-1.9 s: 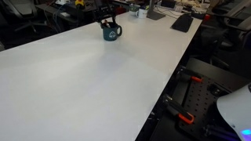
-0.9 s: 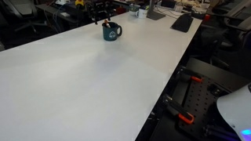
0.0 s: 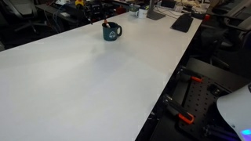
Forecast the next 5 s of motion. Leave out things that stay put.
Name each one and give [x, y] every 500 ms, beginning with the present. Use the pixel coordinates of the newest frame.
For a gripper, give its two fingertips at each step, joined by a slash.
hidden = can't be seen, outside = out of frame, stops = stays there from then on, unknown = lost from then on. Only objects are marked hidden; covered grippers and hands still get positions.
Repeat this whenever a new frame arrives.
dark green mug: [111, 31] [111, 31] [111, 31] [112, 31] [113, 31] [115, 31] stops
gripper: [105, 21]/[92, 24] [104, 18]/[92, 20] [108, 17]/[95, 20] [114, 21]/[102, 24] [114, 24]/[105, 28] [116, 25]/[105, 29] [114, 20]/[102, 24] [115, 19]/[103, 23] [119, 22]/[108, 26] [119, 21]/[107, 25] [115, 17]/[103, 20]

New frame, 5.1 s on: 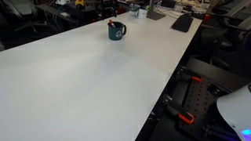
gripper: [115, 17]/[103, 20] [116, 19]/[104, 22] [116, 21]/[104, 24] [116, 18]/[104, 21] [120, 20]/[109, 23] [119, 21]/[112, 24] [121, 21]/[113, 24] [124, 22]/[113, 26] [122, 22]/[112, 26] stops

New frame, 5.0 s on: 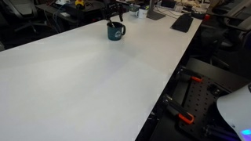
gripper: [121, 21]/[112, 26] [121, 21]/[111, 25] [119, 23]/[112, 26] [119, 23]/[112, 26] [120, 24]/[115, 27] [119, 31]/[119, 31] [121, 28]/[117, 30] [121, 26]/[115, 30] [121, 27]/[115, 30] [119, 28]/[117, 30] [119, 29]/[117, 30]

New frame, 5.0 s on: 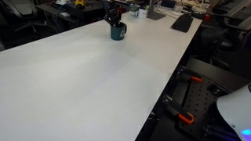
dark green mug: [118, 31] [118, 31] [118, 31] [118, 31] [113, 32] stops
red and white marker: [117, 28] [116, 25] [114, 17] [112, 15] [102, 18] [99, 16] [99, 11] [96, 13] [96, 19] [98, 27] [104, 37]
gripper: [119, 29]/[117, 30] [118, 27]/[116, 28] [117, 16]/[115, 17] [114, 15]/[112, 16] [105, 18]/[103, 19] [101, 16]/[99, 17] [101, 9]/[99, 10] [99, 12]/[97, 13] [99, 19]/[98, 19] [100, 26]/[99, 27] [107, 36]/[106, 37]

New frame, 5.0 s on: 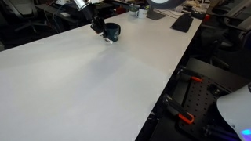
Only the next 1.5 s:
dark green mug: [112, 32] [115, 31] [117, 30] [118, 30]
red and white marker: [104, 37] [106, 41] stops
gripper: [107, 36]/[106, 37] [110, 38]/[109, 40] [112, 34]/[108, 40] [113, 33]/[108, 39]

